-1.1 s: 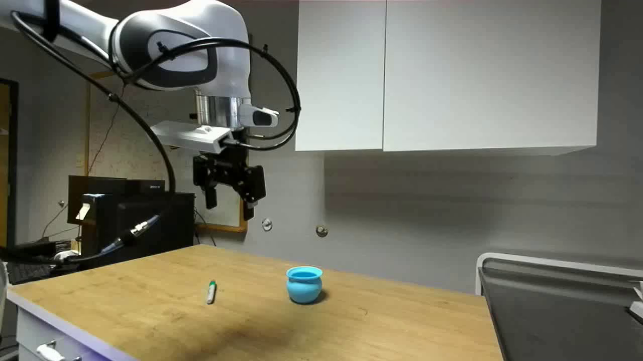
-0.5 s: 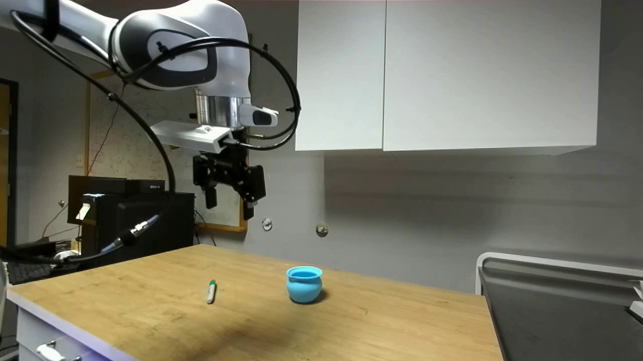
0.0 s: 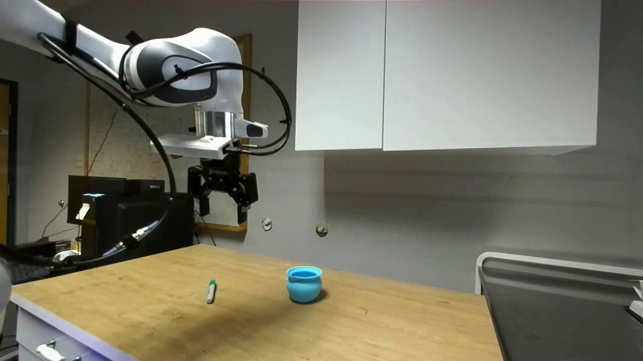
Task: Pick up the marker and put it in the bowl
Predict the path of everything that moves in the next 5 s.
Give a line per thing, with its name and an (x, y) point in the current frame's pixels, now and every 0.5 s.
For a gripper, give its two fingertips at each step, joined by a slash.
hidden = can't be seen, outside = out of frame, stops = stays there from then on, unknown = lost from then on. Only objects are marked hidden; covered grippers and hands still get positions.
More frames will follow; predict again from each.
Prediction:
green-capped marker: (211, 292) (211, 292) (211, 292) (211, 292) (211, 292) (213, 292) (222, 291) (232, 275) (253, 238) (273, 235) (293, 238)
gripper: (240, 223)/(205, 217) (223, 230)/(189, 231) (224, 254)/(192, 257) (232, 275)/(201, 275) (233, 281)/(202, 281) (234, 291)/(207, 291) (230, 292)/(221, 292) (237, 279)/(230, 279) (259, 236)/(252, 237) (284, 220)/(278, 221) (303, 232)/(297, 233)

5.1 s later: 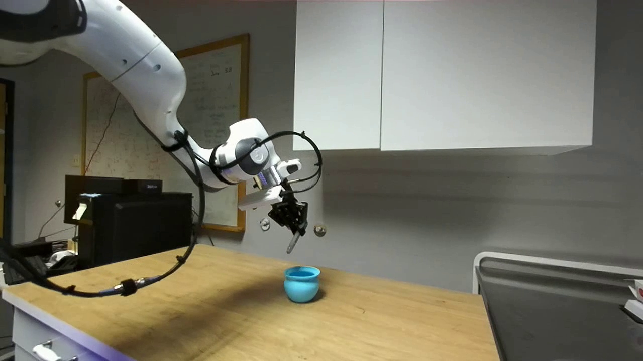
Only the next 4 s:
green-capped marker: (295, 239) (302, 247) (309, 249) (312, 254) (312, 256) (311, 261) (310, 269) stops
gripper: (304, 234)/(299, 235) (309, 246)/(304, 247) (316, 245)/(312, 246) (320, 253)/(315, 254) (320, 254)/(316, 254) (318, 259)/(314, 259) (319, 261)/(308, 262) (316, 262)/(299, 264) (311, 251)/(292, 254)

